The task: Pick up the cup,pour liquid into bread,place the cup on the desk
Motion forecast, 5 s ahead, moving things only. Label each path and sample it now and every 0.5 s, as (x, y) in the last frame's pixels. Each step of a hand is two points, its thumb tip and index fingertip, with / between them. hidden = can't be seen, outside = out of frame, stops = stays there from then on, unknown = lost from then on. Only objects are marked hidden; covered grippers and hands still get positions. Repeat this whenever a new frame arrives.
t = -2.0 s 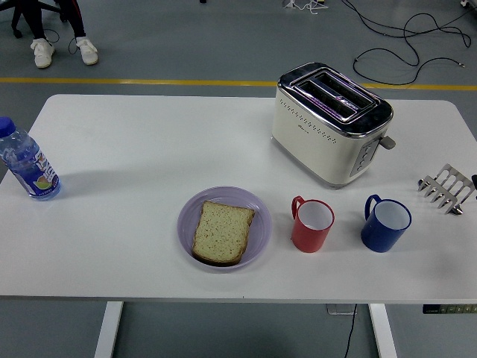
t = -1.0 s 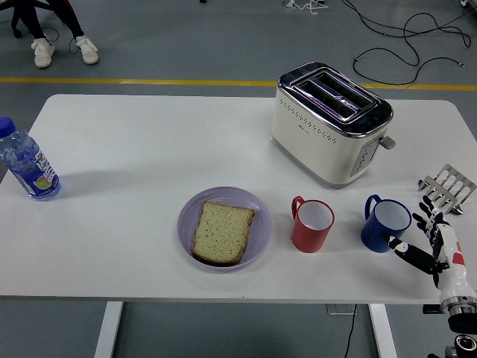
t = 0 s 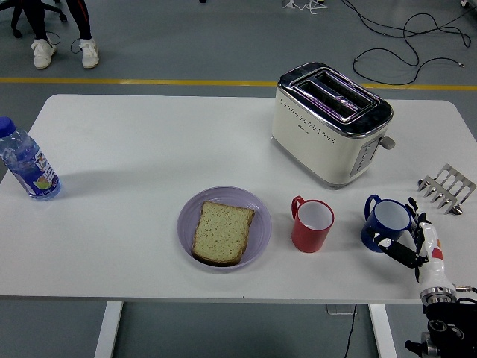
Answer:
blue mug: (385, 225) (385, 225) (387, 225) (389, 223) (417, 202) (434, 173) (415, 163) (405, 154) (396, 148) (387, 146) (366, 152)
right robot hand: (368, 229)/(411, 198) (363, 224)/(405, 194) (365, 225)/(406, 198) (369, 223)/(402, 204) (398, 201)/(431, 181) (415, 172)/(449, 153) (392, 164)/(428, 143) (381, 155)/(418, 134) (371, 151)/(408, 128) (362, 150)/(398, 125) (342, 158)/(377, 127)

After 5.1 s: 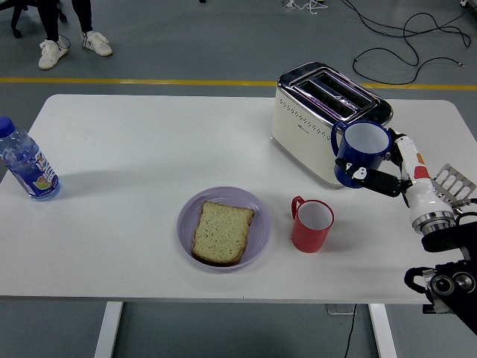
blue mug: (361, 153) (334, 148) (301, 149) (269, 158) (255, 162) (259, 154) (272, 149) (275, 152) (277, 163) (284, 136) (321, 108)
right robot hand: (337, 160)/(372, 128) (312, 159)/(343, 121) (282, 169)/(305, 124) (258, 181)/(258, 136) (252, 180)/(237, 142) (257, 169)/(237, 135) (269, 164)/(249, 131) (272, 168)/(252, 134) (273, 182)/(260, 142) (272, 162)/(273, 113) (301, 123)/(324, 79)

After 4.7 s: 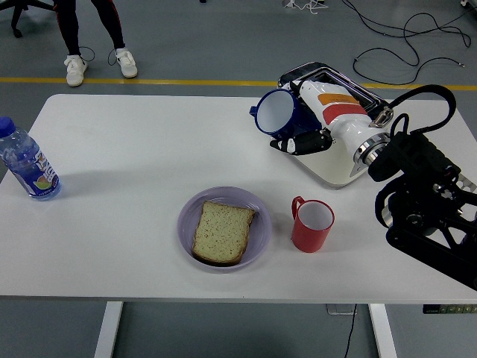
blue mug: (288, 116) (344, 102) (425, 109) (426, 158) (411, 182) (401, 206) (396, 216) (393, 221) (391, 224) stops
right robot hand: (271, 143)/(278, 91) (320, 109)/(355, 72) (406, 112)/(443, 83) (405, 160)/(440, 137) (390, 187)/(424, 163) (379, 212)/(411, 187) (375, 222)/(406, 198) (372, 226)/(402, 201) (370, 228)/(399, 204) (370, 228)/(399, 204) (369, 229)/(398, 195)

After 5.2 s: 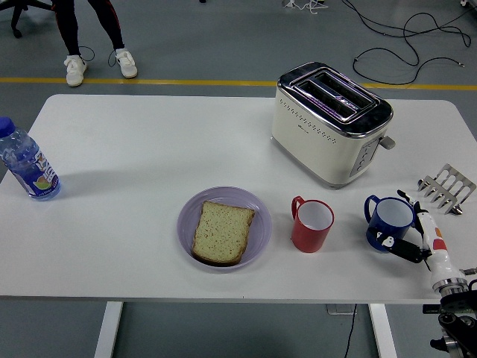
right robot hand: (368, 229)/(398, 192) (368, 232)/(401, 192) (369, 236)/(402, 191) (369, 230)/(401, 178) (382, 196)/(424, 138) (449, 125)/(476, 81) (466, 139)/(476, 99) (471, 151)/(476, 112) (469, 155)/(476, 117) (470, 155)/(476, 117) (473, 154)/(476, 116)

